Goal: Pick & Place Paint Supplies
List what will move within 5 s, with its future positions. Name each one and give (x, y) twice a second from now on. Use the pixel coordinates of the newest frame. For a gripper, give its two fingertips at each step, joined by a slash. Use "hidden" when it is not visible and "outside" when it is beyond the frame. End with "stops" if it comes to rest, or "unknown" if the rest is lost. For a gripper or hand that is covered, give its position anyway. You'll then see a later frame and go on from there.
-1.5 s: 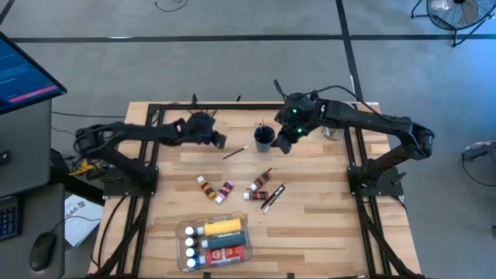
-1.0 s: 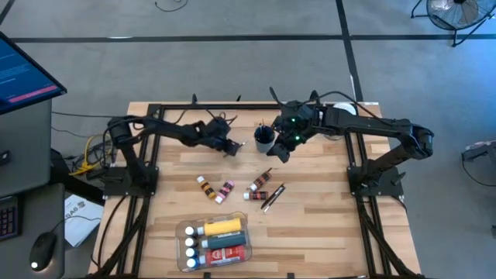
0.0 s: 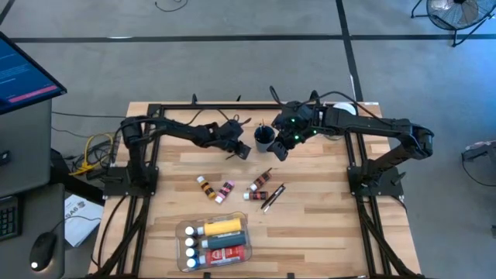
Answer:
thin brown paintbrush: (237, 153) (237, 155) (236, 157) (236, 162) (236, 167) stops
robot's left gripper: (245, 150)/(245, 150) (247, 159)/(247, 159) (247, 162)/(247, 162) (247, 167)/(247, 167) (247, 158)/(247, 158) (217, 157)/(217, 157) (215, 152)/(215, 152) (218, 153)/(218, 153) stops
robot's right gripper: (267, 150)/(267, 150) (272, 155)/(272, 155) (271, 159)/(271, 158) (271, 163)/(271, 161) (263, 171)/(263, 168) (262, 182)/(262, 179) (252, 174)/(252, 170) (250, 176)/(251, 168) (249, 174)/(250, 167) (250, 178)/(250, 169) (253, 171)/(254, 163)

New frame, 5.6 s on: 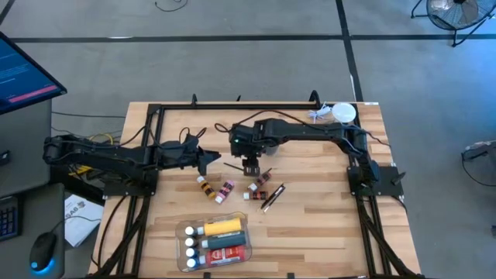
robot's right gripper: (244, 164)/(245, 155) (245, 169)/(242, 160) (250, 171)/(248, 163) (250, 175)/(248, 167) (249, 175)/(248, 167) (252, 175)/(251, 169) (252, 175)/(251, 170) (252, 173)/(251, 170) (253, 175)/(253, 172) (254, 175)/(254, 173) (259, 172)/(259, 172)

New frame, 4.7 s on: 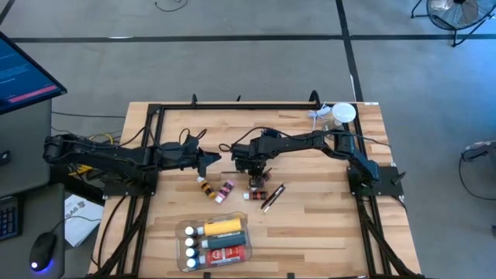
thin brown paintbrush: (235, 172) (243, 170) (240, 169) hidden hidden hidden (272, 123) (275, 124) (274, 127) stops
robot's right gripper: (255, 174)/(255, 174) (260, 169)/(260, 169) (257, 167)/(257, 167) (261, 155)/(261, 155) (261, 138)/(261, 138) (266, 124)/(266, 124) (272, 116)/(272, 116) (276, 112)/(276, 112) (274, 118)/(274, 118) stops

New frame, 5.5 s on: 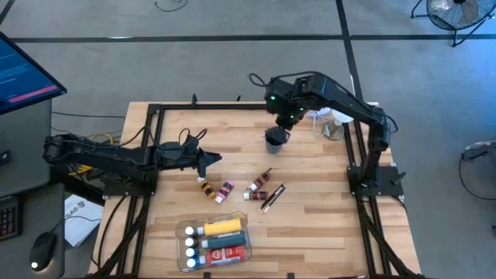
robot's left gripper: (220, 155)/(220, 155) (220, 155)/(220, 155) (220, 155)/(220, 155) (220, 155)/(220, 155) (220, 155)/(220, 155) (221, 155)/(221, 155) (222, 154)/(222, 154) (227, 145)/(227, 145) (258, 161)/(258, 161) (270, 160)/(270, 160) (266, 134)/(266, 135)
robot's right gripper: (279, 124)/(279, 124) (291, 122)/(291, 122) (286, 124)/(286, 124) (282, 127)/(282, 127) (280, 129)/(281, 126) (276, 132)/(278, 126) (285, 151)/(285, 145) (298, 168)/(298, 162) (297, 179)/(297, 174) (293, 186)/(293, 181) (286, 178)/(286, 173)

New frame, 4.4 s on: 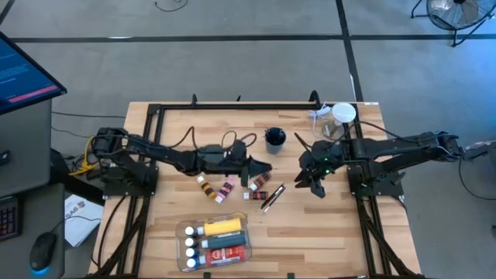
robot's left gripper: (271, 165)/(271, 165) (265, 136)/(265, 136) (269, 136)/(269, 136) (271, 147)/(271, 147) (271, 151)/(271, 151) (271, 152)/(271, 152) (271, 155)/(271, 155) (269, 152)/(269, 152) (244, 155)/(243, 155) (221, 154)/(221, 154) (219, 157)/(219, 157)
robot's right gripper: (296, 187)/(295, 182) (286, 179)/(286, 174) (289, 176)/(287, 171) (287, 180)/(285, 174) (294, 188)/(293, 183) (285, 192)/(285, 188) (290, 187)/(292, 187) (287, 187)/(289, 188) (288, 192)/(294, 198) (262, 185)/(269, 193) (281, 193)/(286, 197)

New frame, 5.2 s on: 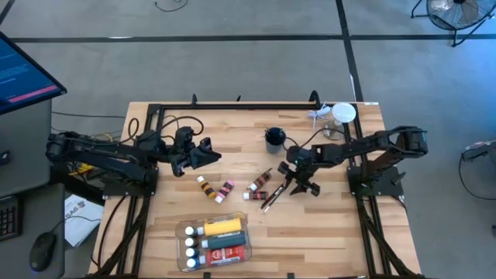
robot's right gripper: (284, 191)/(290, 195) (279, 181)/(285, 186) (279, 185)/(285, 190) (273, 186)/(279, 191) stops

